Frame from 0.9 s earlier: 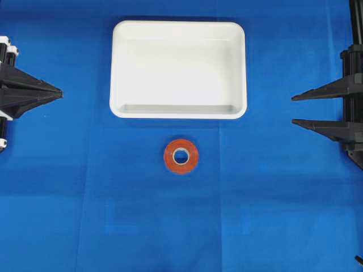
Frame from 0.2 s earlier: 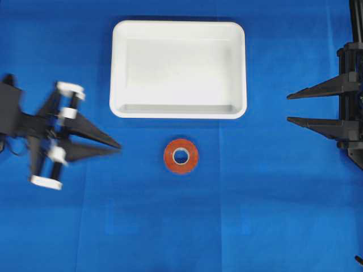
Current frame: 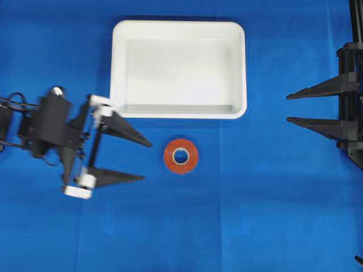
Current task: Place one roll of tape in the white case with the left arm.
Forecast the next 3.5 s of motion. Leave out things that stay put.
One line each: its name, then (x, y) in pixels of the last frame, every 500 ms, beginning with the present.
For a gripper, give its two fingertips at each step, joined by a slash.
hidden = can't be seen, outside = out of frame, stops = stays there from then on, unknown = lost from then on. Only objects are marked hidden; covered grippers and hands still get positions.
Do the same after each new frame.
orange tape roll: (181, 156) (181, 156) (181, 156) (181, 156) (180, 128) (180, 84) stops
robot's left gripper: (152, 142)/(144, 180) (177, 154)/(175, 193) (181, 155)/(180, 190) (178, 161)/(178, 173) (184, 147)/(183, 160) (186, 87)/(188, 99) (184, 82)/(187, 104) (179, 65)/(183, 96)
robot's right gripper: (290, 96)/(290, 96) (286, 98)/(286, 97) (284, 99)/(284, 99) (283, 100)/(283, 100) (283, 100)/(283, 100) (281, 102)/(281, 102) stops

